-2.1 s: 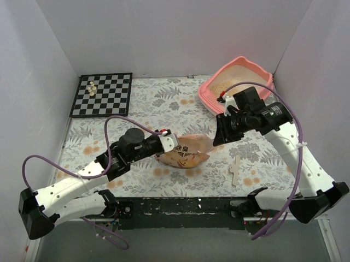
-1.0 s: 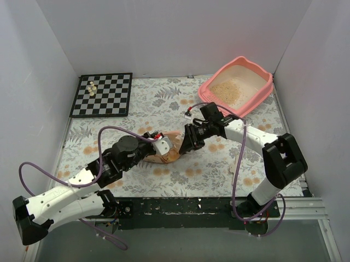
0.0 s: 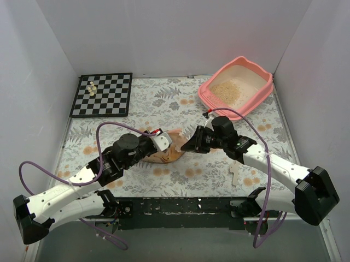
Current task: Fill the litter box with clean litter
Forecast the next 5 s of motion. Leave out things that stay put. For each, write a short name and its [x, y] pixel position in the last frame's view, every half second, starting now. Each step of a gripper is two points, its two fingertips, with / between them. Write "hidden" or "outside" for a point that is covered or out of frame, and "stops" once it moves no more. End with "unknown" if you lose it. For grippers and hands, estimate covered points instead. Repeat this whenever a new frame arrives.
tan litter bag: [165, 147] [166, 148] [169, 148] [172, 148] [175, 150] [174, 151] [172, 150] [172, 149] stops
clear plastic scoop: hidden hidden hidden [194, 142] [198, 149] [201, 152] [202, 153] [202, 152] [202, 151] [201, 148] [208, 131]
robot's left gripper: [161, 133]/[161, 134] [160, 135]/[161, 136] [160, 140]/[160, 141] [169, 142]/[169, 142] [181, 147]/[181, 148] [181, 146]/[181, 147] [178, 144]/[178, 145] [175, 141]/[175, 142] [174, 141]/[174, 141] [169, 140]/[169, 141] [164, 137]/[164, 137]
robot's right gripper: [183, 148]/[185, 148] [184, 144]/[187, 144] [191, 145]/[192, 145] [201, 144]/[202, 145] [211, 155]/[211, 155] [213, 157]/[214, 158] [215, 160]/[215, 161] [215, 161]/[216, 162] [216, 162]/[216, 164] [217, 161]/[217, 162] [222, 148]/[221, 149]

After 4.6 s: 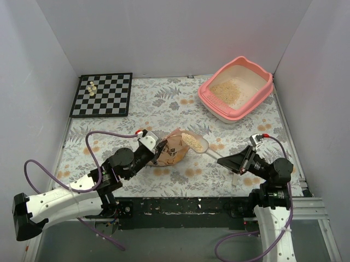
clear plastic scoop: [201, 146] [210, 125] [232, 96] [243, 91] [242, 91] [241, 92] [221, 108] [204, 126] [195, 139] [189, 142] hidden
robot's left gripper: [167, 139]/[168, 140] [164, 137]/[164, 137] [170, 138]/[170, 139] [169, 140]/[169, 140] [169, 140]/[170, 141] [168, 141]/[169, 141] [170, 140]/[171, 140] [171, 136]/[172, 137] [171, 136]/[172, 137] [170, 143]/[171, 143] [170, 146]/[170, 147]
robot's right gripper: [218, 159]/[218, 160] [224, 139]/[224, 141] [237, 109]/[237, 112] [243, 97]/[244, 100] [236, 91]/[239, 93] [238, 91]/[242, 92] [224, 111]/[228, 111] [219, 137]/[222, 136] [207, 141]/[210, 140] [194, 139]/[197, 138] [184, 144]/[186, 145]

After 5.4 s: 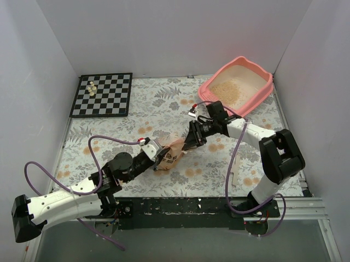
tan litter bag: [168, 154] [169, 153] [171, 154] [173, 155] [174, 155] [172, 153] [170, 152] [171, 150] stops
clear plastic scoop: hidden hidden hidden [196, 153] [198, 155] [200, 154] [201, 152] [202, 150] [203, 146] [207, 138] [215, 122]
robot's left gripper: [170, 147]/[170, 148] [172, 149]/[172, 150] [179, 150]/[179, 151] [182, 151]/[182, 151] [183, 152]/[184, 153] [180, 147]/[181, 148] [177, 143]/[177, 143] [176, 140]/[176, 141] stops
robot's right gripper: [181, 148]/[183, 149] [187, 150]/[188, 151] [205, 151]/[205, 152] [210, 159]/[210, 160] [211, 162]/[211, 163] [212, 164]/[212, 165] [214, 164]/[214, 165] [216, 161]/[216, 163] [217, 160]/[217, 161] [220, 154]/[220, 155] [225, 138]/[225, 140]

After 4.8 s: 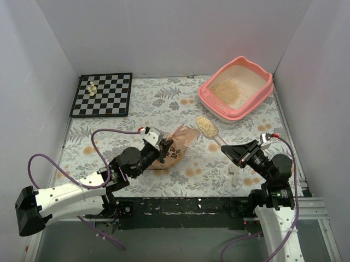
clear plastic scoop: [211, 131] [223, 113] [238, 96] [244, 91] hidden hidden [205, 124] [202, 134] [194, 141] [188, 143] hidden
robot's left gripper: [173, 139]/[173, 140] [172, 141]/[173, 142] [169, 144]/[170, 144] [171, 145]/[171, 146] [171, 146]/[171, 146] [169, 145]/[170, 145] [168, 145]/[169, 145] [168, 142]/[169, 142] [168, 144]/[169, 145] [170, 150]/[171, 151] [167, 153]/[168, 154]
robot's right gripper: [222, 146]/[222, 148] [228, 124]/[228, 127] [240, 108]/[240, 111] [245, 96]/[247, 99] [238, 95]/[242, 96] [235, 96]/[239, 96] [221, 116]/[224, 114] [218, 144]/[221, 143] [205, 144]/[208, 143] [196, 139]/[199, 138] [194, 139]/[197, 138]

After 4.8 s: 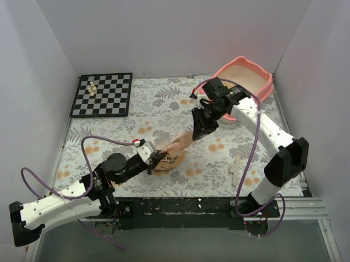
clear plastic scoop: hidden hidden hidden hidden hidden [193, 154] [197, 157] [198, 157] [199, 156] [201, 151] [205, 140]
robot's left gripper: [167, 152]/[168, 153] [169, 155]/[169, 156] [168, 155]/[168, 156] [171, 155]/[171, 155] [174, 155]/[174, 156] [174, 154]/[174, 155] [174, 154]/[174, 155] [173, 153]/[173, 153] [172, 152]/[172, 152] [170, 149]/[170, 150] [167, 145]/[167, 145]
robot's right gripper: [194, 138]/[197, 138] [188, 143]/[190, 143] [177, 149]/[178, 150] [181, 154]/[182, 154] [193, 157]/[193, 158] [205, 160]/[205, 161] [210, 167]/[210, 168] [211, 168]/[211, 169] [212, 169]/[212, 170] [214, 166]/[214, 167] [217, 158]/[217, 159]

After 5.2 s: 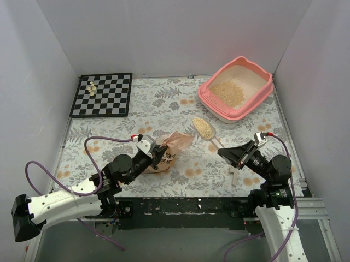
tan litter bag: [167, 153] [168, 153] [168, 154] [169, 155] stops
clear plastic scoop: [208, 133] [218, 110] [232, 93] hidden hidden hidden hidden hidden [208, 143] [200, 148] [192, 150]
robot's left gripper: [167, 145]/[168, 146] [169, 147]/[170, 148] [170, 148]/[170, 149] [171, 151]/[171, 151] [176, 158]/[176, 159] [178, 163]/[178, 164] [177, 162]/[177, 163] stops
robot's right gripper: [219, 149]/[218, 151] [224, 127]/[224, 129] [232, 105]/[233, 108] [238, 93]/[240, 96] [239, 91]/[243, 93] [232, 90]/[236, 89] [224, 97]/[228, 96] [225, 135]/[229, 134] [223, 156]/[226, 154] [216, 154]/[219, 153] [203, 153]/[206, 151]

